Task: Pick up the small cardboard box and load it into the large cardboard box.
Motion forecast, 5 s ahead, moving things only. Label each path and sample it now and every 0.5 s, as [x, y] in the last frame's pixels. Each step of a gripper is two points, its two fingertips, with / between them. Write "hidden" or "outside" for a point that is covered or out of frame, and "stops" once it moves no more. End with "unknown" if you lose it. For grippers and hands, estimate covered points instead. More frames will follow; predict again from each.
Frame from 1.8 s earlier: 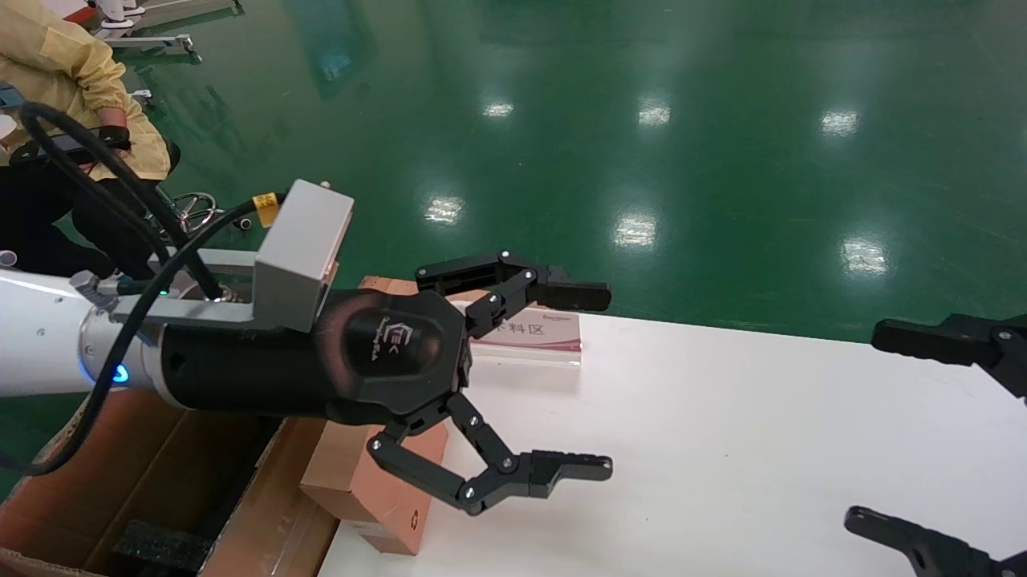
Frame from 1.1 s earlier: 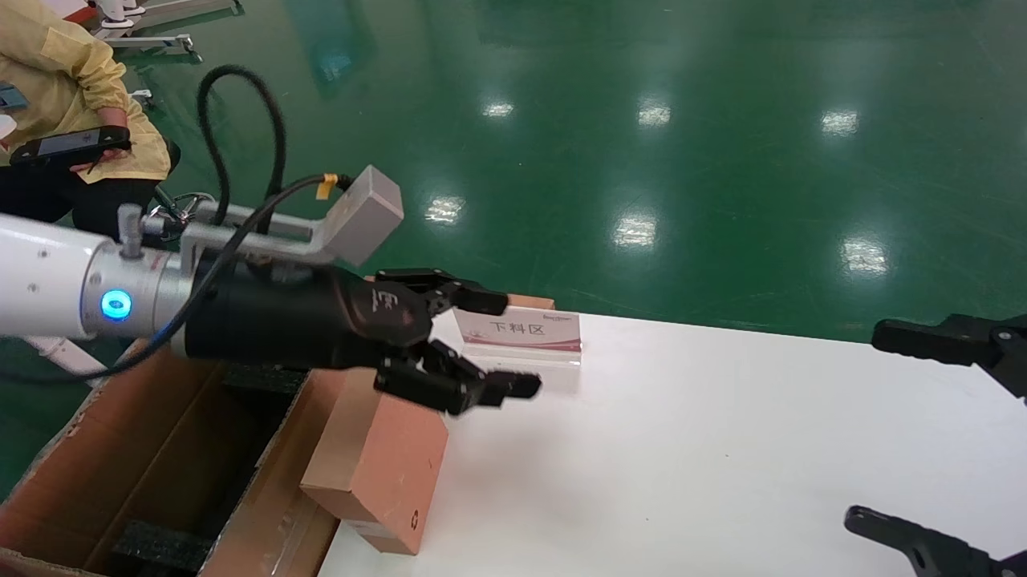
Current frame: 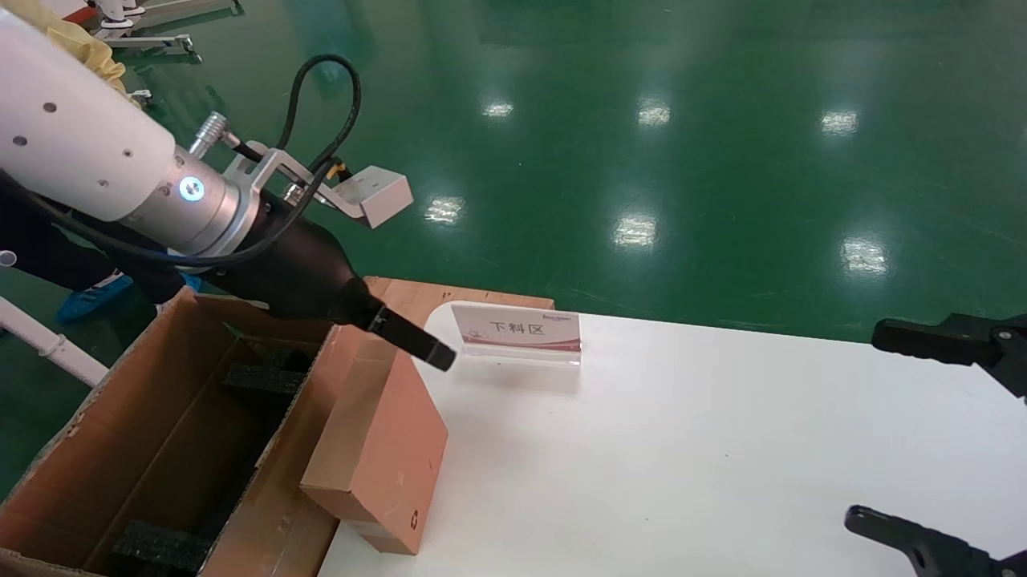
small cardboard box: [375, 447] [375, 447] [375, 447] [375, 447] [374, 447] [371, 448] [365, 448] [355, 384] [278, 213] [202, 165] [155, 225]
robot's left gripper: [455, 367]/[409, 329] [401, 409]/[348, 374] [387, 426]/[333, 394] [389, 430]/[337, 400] [384, 436]/[333, 403] [384, 435]/[335, 404] [379, 432]/[344, 410] [374, 392]/[357, 382] [320, 204]/[308, 196] [178, 189]/[164, 181] [123, 250]/[110, 245]
robot's right gripper: [856, 526]/[874, 332] [856, 526]/[874, 332] [856, 526]/[874, 332] [856, 526]/[874, 332] [857, 525]/[874, 332] [853, 520]/[871, 334] [836, 489]/[852, 349] [821, 441]/[829, 381] [820, 416]/[822, 402] [820, 414]/[821, 404] [820, 426]/[824, 394]

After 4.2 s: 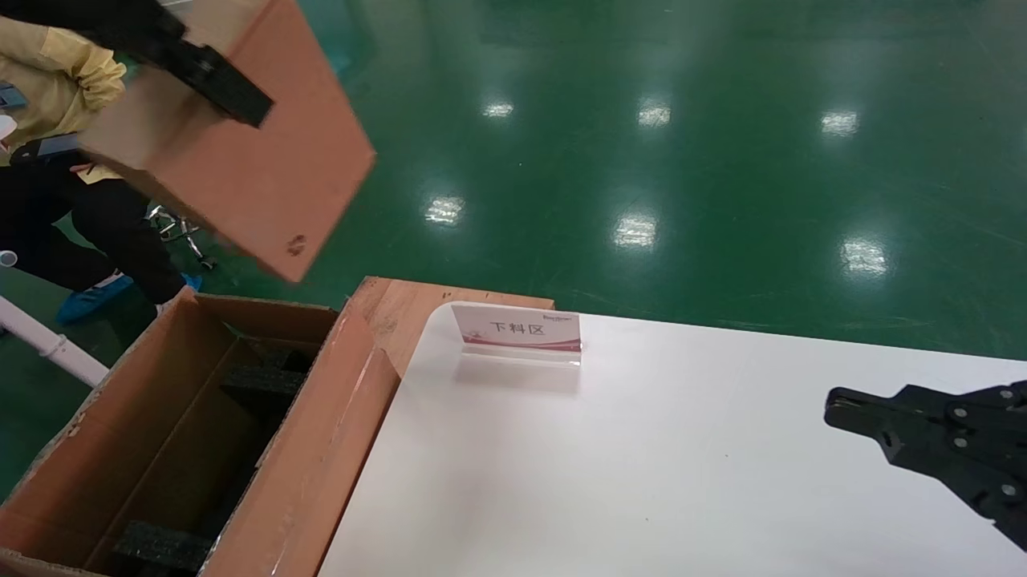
small cardboard box: [229, 128] [183, 189] [137, 250] [100, 310] [101, 369] [98, 423] [75, 449] [63, 442] [70, 433] [77, 424] [83, 415]
robot's left gripper: [261, 159]/[248, 151] [148, 225]/[134, 218] [112, 255]/[99, 250] [97, 287]/[85, 283] [96, 347]/[84, 343] [87, 393]/[76, 390] [64, 416]/[54, 411] [51, 415]/[41, 410] [53, 411]/[44, 406] [70, 399]/[61, 393] [75, 399]/[67, 394]
robot's right gripper: [820, 414]/[821, 404] [820, 416]/[822, 402] [821, 438]/[828, 383] [834, 486]/[850, 351] [852, 519]/[870, 335] stops

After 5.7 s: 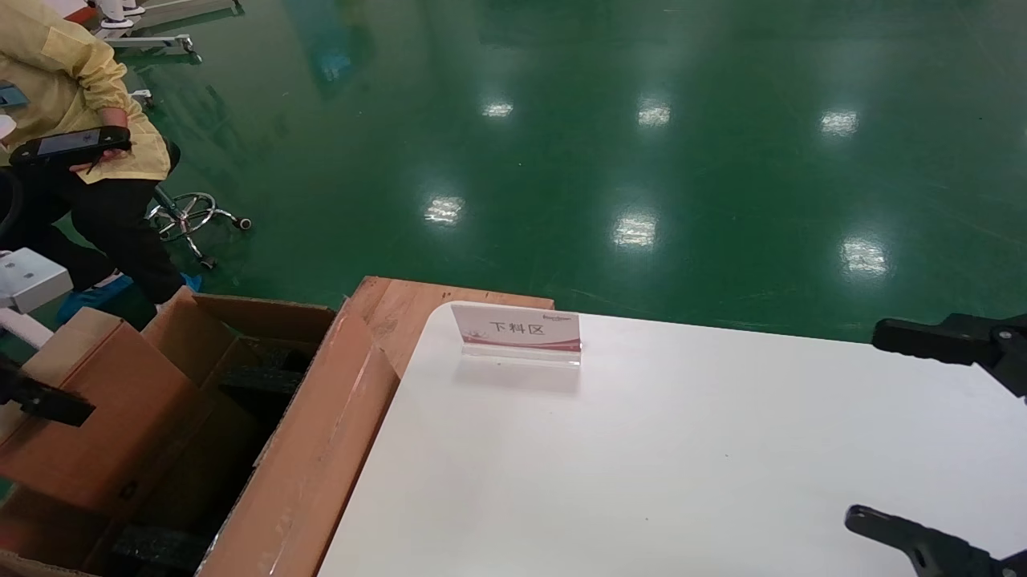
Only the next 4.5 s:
small cardboard box: [93, 414] [98, 410] [108, 426] [114, 439] [132, 447] [187, 472] [217, 487] stops
robot's left gripper: [85, 392]/[77, 387] [98, 391]/[90, 386] [107, 412]/[100, 407] [111, 424]/[103, 419] [112, 428]/[98, 419] [119, 409]/[85, 386] [152, 269]/[110, 218] [281, 271]/[250, 217] [418, 345]/[402, 287] [531, 417]/[524, 342]

